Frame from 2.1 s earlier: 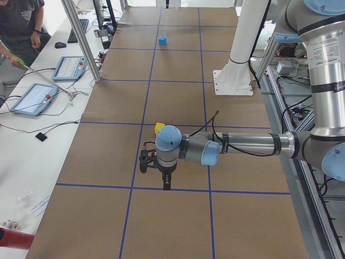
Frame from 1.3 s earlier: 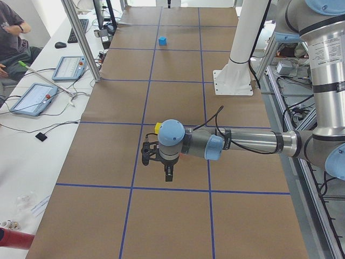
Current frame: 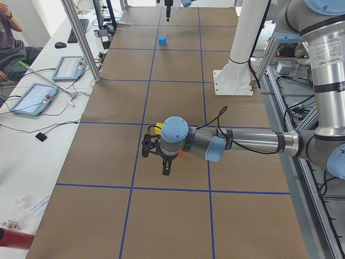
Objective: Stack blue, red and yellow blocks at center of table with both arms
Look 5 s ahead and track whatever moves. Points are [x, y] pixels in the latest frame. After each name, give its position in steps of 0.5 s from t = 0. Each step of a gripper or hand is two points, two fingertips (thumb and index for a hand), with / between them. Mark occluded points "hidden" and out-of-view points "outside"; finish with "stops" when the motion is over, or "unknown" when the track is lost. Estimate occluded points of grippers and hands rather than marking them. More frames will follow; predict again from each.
blue block: [162, 41] [162, 41] [162, 41] [162, 41] [162, 41] [159, 47] [161, 61] [162, 70] [163, 75] stops
human hand on the right: [2, 6]/[1, 4] [32, 31]/[34, 33] [42, 42]/[45, 44] [39, 42]/[41, 45] [35, 42]/[38, 45] stops
robot's right gripper: [168, 22]/[169, 18] [165, 35]/[167, 31] [160, 42]/[163, 37] [160, 43]/[163, 38] [161, 43]/[163, 41] [158, 48]/[160, 45] [160, 62]/[161, 59] [160, 73]/[162, 70] [161, 77]/[162, 74] [161, 79]/[163, 75] [162, 80]/[163, 76]

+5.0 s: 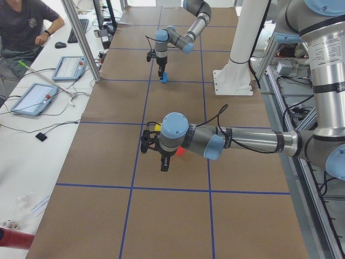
red block: [179, 149] [179, 149] [179, 149] [179, 149] [179, 149] [179, 149] [179, 149] [179, 149] [179, 149] [177, 135] [172, 110]
human hand on the right: [36, 41]/[37, 45] [30, 27]/[29, 28] [25, 12]/[21, 11] [21, 5]/[16, 2] [20, 5]/[15, 2] [21, 4]/[16, 2] stops
robot's left gripper: [163, 167]/[166, 148] [163, 167]/[166, 148] [163, 167]/[166, 148] [163, 167]/[165, 148] [155, 154]/[157, 137] [164, 147]/[162, 133] [175, 152]/[169, 139] [180, 152]/[173, 139] [181, 155]/[175, 143] [181, 153]/[176, 145] [181, 126]/[178, 119]
robot's right gripper: [162, 80]/[163, 76] [161, 81]/[163, 77] [161, 81]/[162, 77] [161, 81]/[162, 74] [159, 70]/[161, 63] [162, 53]/[163, 48] [161, 47]/[163, 42] stops

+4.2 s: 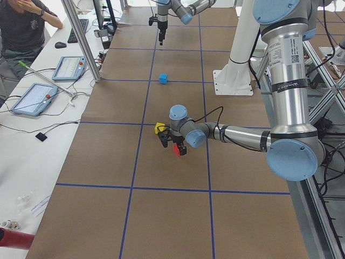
red block: [179, 149] [175, 124] [171, 99] [167, 79] [165, 75] [163, 72] stops
human hand on the right: [21, 3]/[17, 1] [22, 3]/[18, 1] [23, 4]/[19, 1] [23, 4]/[20, 1] [24, 3]/[20, 1] [24, 3]/[20, 1] [24, 3]/[20, 1] [28, 6]/[24, 5] [34, 12]/[31, 13] [37, 22]/[35, 25] [39, 35]/[38, 40]
robot's left gripper: [181, 155]/[175, 143] [181, 147]/[177, 140] [177, 108]/[175, 101] [166, 81]/[166, 75] [162, 75]/[164, 71] stops
robot's right gripper: [162, 46]/[164, 41] [162, 46]/[164, 40] [163, 45]/[165, 40] [163, 41]/[165, 36] [163, 36]/[165, 31] stops

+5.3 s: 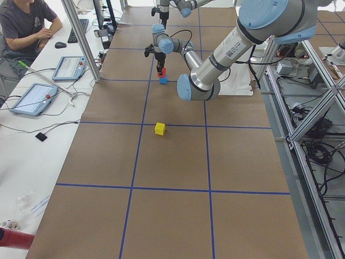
yellow block: [160, 128] [160, 128] [160, 128] [160, 128] [160, 128] [160, 128] [160, 128] [160, 128] [160, 128] [160, 128] [155, 96]
human hand on the left: [47, 30]/[52, 34] [44, 34]/[49, 39] [41, 38]/[46, 43] [39, 42]/[43, 48] [25, 49]/[28, 55] [10, 57]/[11, 63] [4, 59]/[4, 65] [11, 58]/[12, 63] [25, 56]/[27, 60] [39, 54]/[41, 57] [39, 54]/[41, 57]
human hand on the right: [40, 44]/[39, 49] [42, 44]/[41, 48] [44, 43]/[42, 48] [46, 42]/[44, 47] outside outside [44, 31]/[48, 35] [43, 35]/[46, 39] [41, 43]/[44, 46] [39, 51]/[41, 54] [39, 51]/[41, 53]
robot's left gripper: [161, 75]/[163, 71] [161, 76]/[163, 72] [162, 76]/[164, 71] [162, 76]/[164, 68] [160, 74]/[163, 66] [163, 90]/[167, 81] [160, 118]/[167, 109] [157, 129]/[164, 120] [154, 132]/[160, 123] [157, 131]/[161, 125] [153, 105]/[156, 99]

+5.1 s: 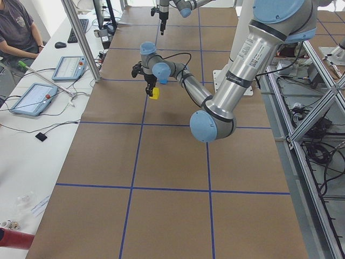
yellow block: [154, 93] [156, 84] [158, 74] [160, 67] [161, 67] stops
human hand on the left: [39, 54]/[41, 57] [39, 54]/[41, 57] [39, 54]/[41, 57] [39, 54]/[41, 57] [39, 54]/[41, 56] [40, 52]/[42, 55] [41, 50]/[43, 53] [40, 52]/[40, 56] [37, 56]/[36, 61] [35, 59]/[33, 64] [34, 60]/[33, 65]
human hand on the right: [39, 51]/[42, 53] [39, 51]/[42, 53] [39, 51]/[42, 53] [40, 49]/[42, 52] [45, 43]/[47, 45] outside outside outside outside outside outside
robot's left gripper: [152, 101]/[155, 95] [151, 75]/[153, 70] [155, 69]/[157, 64] [158, 70]/[160, 65] [159, 70]/[160, 65] [159, 69]/[160, 65] [160, 70]/[161, 65] [161, 70]/[162, 65] [161, 70]/[163, 64] [162, 68]/[164, 60] [165, 83]/[169, 75]

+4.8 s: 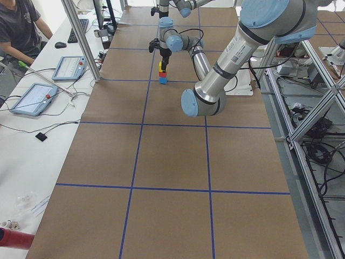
robot's left gripper: [164, 72]/[166, 64] [163, 102]/[169, 93] [154, 141]/[162, 129] [149, 160]/[158, 146] [147, 165]/[155, 150] [147, 168]/[154, 152] [147, 168]/[154, 152] [146, 166]/[153, 150] [147, 164]/[154, 148] [158, 170]/[164, 153] [159, 172]/[164, 155]
robot's right gripper: [163, 36]/[164, 31] [163, 35]/[165, 30] [164, 29]/[166, 25] [166, 16]/[167, 12] [163, 13]/[163, 9] [161, 12]/[161, 8] [161, 13]/[161, 9] [161, 14]/[161, 10] [163, 13]/[163, 9] stops

